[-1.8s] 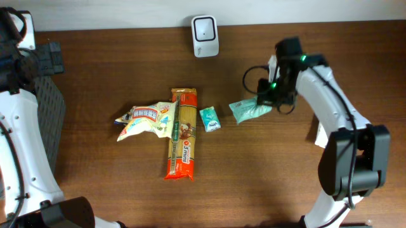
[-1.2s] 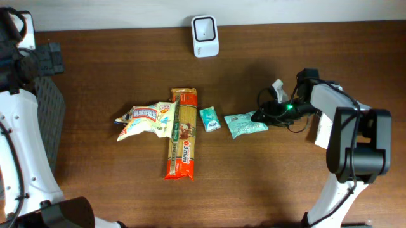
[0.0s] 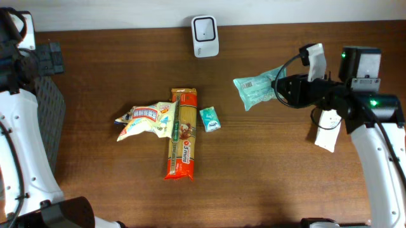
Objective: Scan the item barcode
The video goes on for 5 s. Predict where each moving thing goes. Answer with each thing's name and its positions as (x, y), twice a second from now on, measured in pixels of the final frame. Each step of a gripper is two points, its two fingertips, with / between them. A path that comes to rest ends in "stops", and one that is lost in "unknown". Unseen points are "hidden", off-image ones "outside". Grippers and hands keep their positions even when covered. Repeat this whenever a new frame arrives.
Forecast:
light teal wipes pouch: (260, 88) (226, 17) (215, 14) (207, 16) (248, 68) (297, 101) (302, 110) hidden hidden hidden (302, 110)
small teal tissue pack: (210, 119) (210, 119) (210, 119) (210, 119) (210, 119) (210, 119) (210, 119) (210, 120) (211, 120) (214, 106) (229, 77)
robot's right gripper: (273, 82)/(273, 82) (227, 12)/(228, 11) (214, 13)/(214, 13) (206, 14)/(206, 14) (235, 55)/(235, 55) (316, 106)/(319, 107) (249, 80)/(262, 81) (211, 125)/(217, 125) (216, 118)/(224, 118) (213, 123)/(213, 123) (223, 92)/(223, 92)

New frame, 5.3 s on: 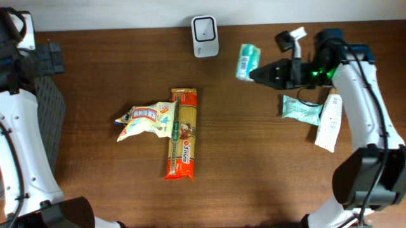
small teal tissue pack: (247, 62) (232, 15) (218, 18) (226, 38) (250, 64) (272, 85) (292, 97) (308, 106) stops
orange spaghetti packet: (182, 134) (182, 134) (182, 134) (182, 134) (182, 134) (182, 134) (182, 134) (188, 133) (216, 129) (244, 125) (251, 126)
robot's right gripper: (251, 75)/(251, 75) (237, 34)/(237, 33) (220, 15)/(220, 15) (211, 23)/(211, 23) (204, 41)/(204, 41) (296, 103)/(296, 103) (301, 93)/(323, 101) (205, 106)/(228, 107) (185, 132)/(194, 134) (228, 126)/(228, 126) (231, 122)/(236, 120)

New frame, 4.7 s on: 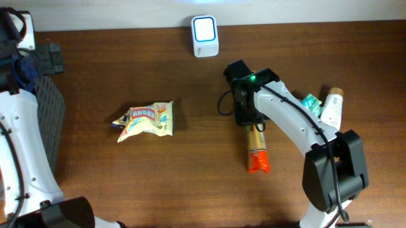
orange spaghetti packet: (255, 123) (248, 129) (248, 129) (242, 131) (234, 134) (228, 135) (230, 127) (233, 119) (233, 119) (229, 112) (207, 85)
robot's right gripper: (255, 120)/(256, 120) (206, 134)/(216, 129) (263, 120)/(266, 120) (214, 141)/(221, 138) (235, 124)/(250, 123) (233, 141)/(239, 141) (233, 124)/(233, 124) (208, 128)/(227, 118) (224, 141)/(243, 136) (230, 129)/(232, 129) (211, 112)/(212, 111)

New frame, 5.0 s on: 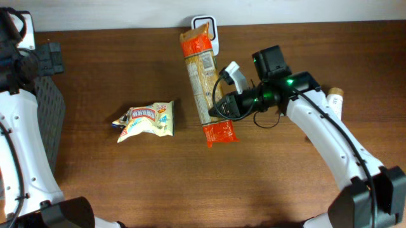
orange spaghetti packet: (207, 85) (206, 80) (211, 68) (224, 36) (225, 21) (223, 23) (218, 25) (210, 36) (260, 72) (316, 100) (328, 103)
robot's right gripper: (211, 112)/(212, 111) (209, 111)/(209, 111) (220, 104)/(221, 103) (235, 45)/(236, 45) (238, 35)/(238, 34) (237, 35)/(238, 34) (238, 38)/(238, 37) (215, 44)/(216, 43) (276, 90)/(278, 90) (313, 112)/(316, 112) (315, 89)/(332, 94)

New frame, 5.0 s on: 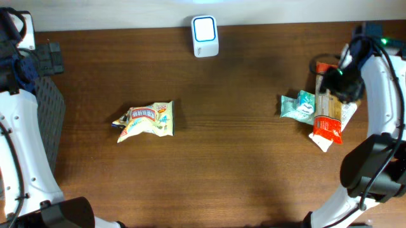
pale yellow snack bag: (145, 120) (145, 120) (140, 123) (140, 127) (201, 105) (226, 98) (225, 112) (224, 125) (224, 125) (222, 125) (222, 112)
robot's right gripper: (315, 89)/(332, 94) (188, 88)/(207, 90) (158, 114)/(171, 116) (164, 122)/(165, 122) (224, 91)/(224, 91) (258, 74)/(258, 74) (209, 115)/(216, 104) (193, 112)/(206, 102) (242, 111)/(262, 115) (225, 119)/(235, 121) (228, 112)/(228, 112)

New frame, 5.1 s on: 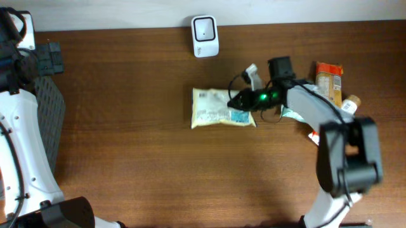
pale yellow snack bag: (222, 108) (225, 102) (227, 95) (228, 78) (221, 32) (219, 29) (223, 24) (219, 23) stops
robot's right gripper: (229, 103)/(230, 103) (236, 93)/(236, 93) (241, 88)/(241, 88) (234, 71)/(235, 71) (219, 22)/(219, 22) (218, 23)/(218, 23) (219, 22)/(219, 22) (216, 30)/(216, 29) (215, 21)/(215, 21) (215, 24)/(215, 24) (215, 20)/(215, 20)

